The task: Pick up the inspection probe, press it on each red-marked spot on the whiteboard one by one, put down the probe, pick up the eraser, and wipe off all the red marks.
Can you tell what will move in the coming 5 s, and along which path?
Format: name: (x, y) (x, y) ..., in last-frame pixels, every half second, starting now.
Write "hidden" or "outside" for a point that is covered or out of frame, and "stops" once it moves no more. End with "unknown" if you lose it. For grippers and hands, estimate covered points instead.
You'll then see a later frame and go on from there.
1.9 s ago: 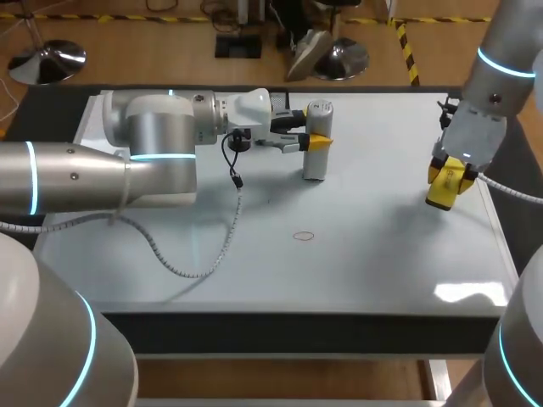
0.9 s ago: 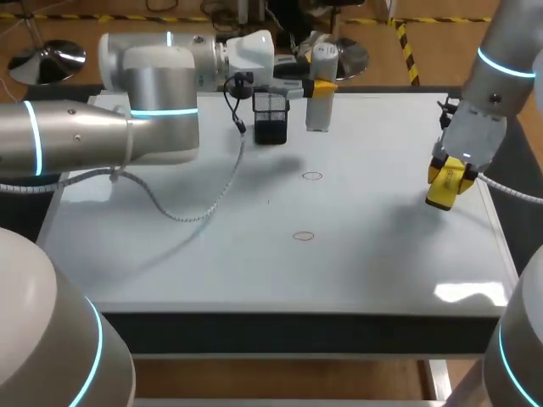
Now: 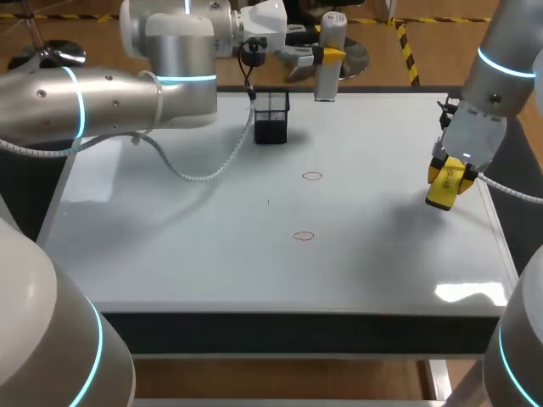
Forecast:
yellow whiteboard eraser: (446, 182) (431, 181) (416, 179) (376, 173) (325, 166) (301, 165) (303, 168) (311, 171) (329, 173) (359, 172) (403, 167)
robot's right gripper: (447, 184) (447, 184) (437, 185) (377, 174) (325, 167) (299, 167) (301, 167) (310, 172) (332, 173) (351, 170) (402, 165)

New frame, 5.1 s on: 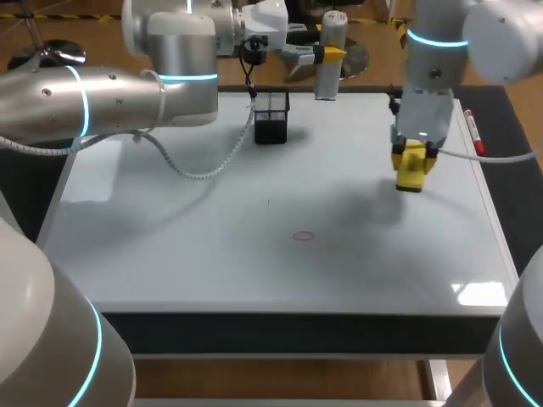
silver inspection probe: (331, 56) (331, 56) (331, 56) (333, 60) (323, 84) (308, 122) (306, 163) (305, 184) (304, 195) (306, 197) (308, 198)
yellow whiteboard eraser: (411, 166) (429, 172) (436, 174) stops
robot's left gripper: (335, 42) (335, 42) (335, 42) (338, 44) (330, 66) (312, 109) (313, 149) (311, 172) (310, 182) stops
robot's right gripper: (412, 167) (435, 173) stops

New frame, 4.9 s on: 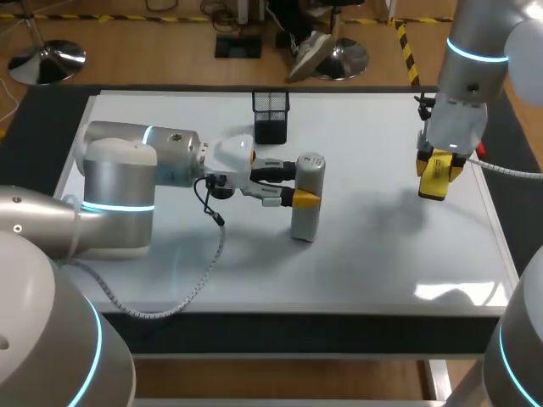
silver inspection probe: (308, 198) (307, 198) (290, 181) (260, 154) (234, 135) (213, 123) (204, 120) stops
yellow whiteboard eraser: (436, 174) (436, 174) (436, 174) (436, 174) (436, 174) (436, 174) (432, 177) (409, 191) (386, 206) (358, 219) (310, 226)
robot's left gripper: (314, 184) (313, 185) (300, 169) (266, 138) (234, 118) (217, 108) (207, 105) stops
robot's right gripper: (437, 174) (437, 174) (437, 174) (437, 174) (437, 174) (437, 174) (437, 174) (437, 175) (406, 198) (358, 219) (310, 224)

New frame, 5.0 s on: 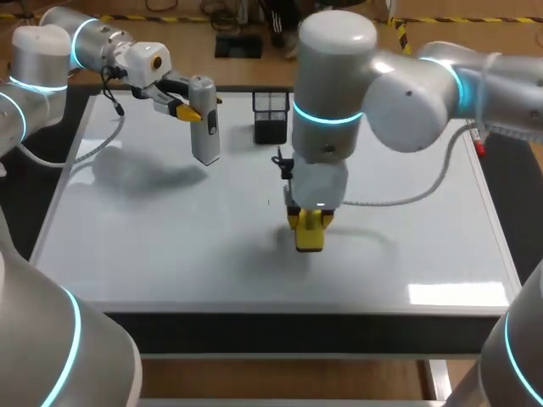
yellow whiteboard eraser: (310, 226) (287, 227) (290, 232) (307, 233) (324, 232) (336, 228) (338, 220) (340, 208) (342, 186) (341, 157) (334, 135)
robot's right gripper: (310, 224) (287, 226) (289, 232) (308, 233) (329, 237) (336, 224) (339, 213) (339, 214) (342, 186) (343, 155) (335, 136)

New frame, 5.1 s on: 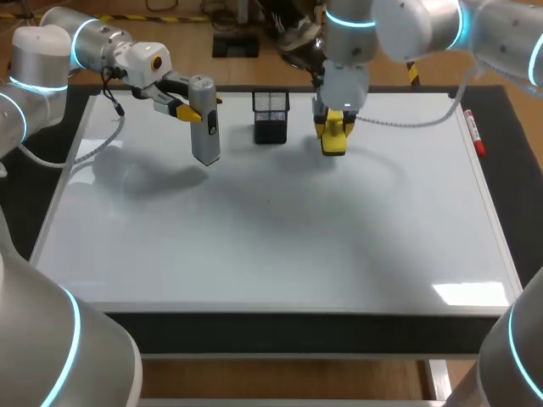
silver inspection probe: (204, 120) (204, 120) (204, 120) (204, 120) (204, 120) (204, 120) (204, 120) (204, 120) (218, 100) (227, 80) (239, 70)
robot's left gripper: (208, 106) (208, 106) (208, 106) (208, 106) (208, 106) (208, 106) (208, 106) (208, 106) (223, 85) (232, 64) (241, 44)
robot's right gripper: (334, 134) (327, 128) (328, 129) (335, 128) (365, 123) (398, 106) (415, 103) stops

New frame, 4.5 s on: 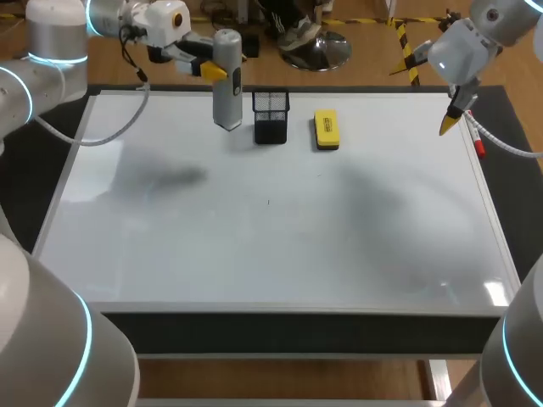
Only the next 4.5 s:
silver inspection probe: (227, 80) (239, 70) (251, 59) (260, 54) (265, 55) (269, 58) (270, 62) (271, 66) (271, 73) (271, 82)
robot's left gripper: (232, 64) (241, 44) (255, 35) (267, 37) (271, 36) (271, 39) (272, 43) (273, 47) (273, 54) (273, 64)

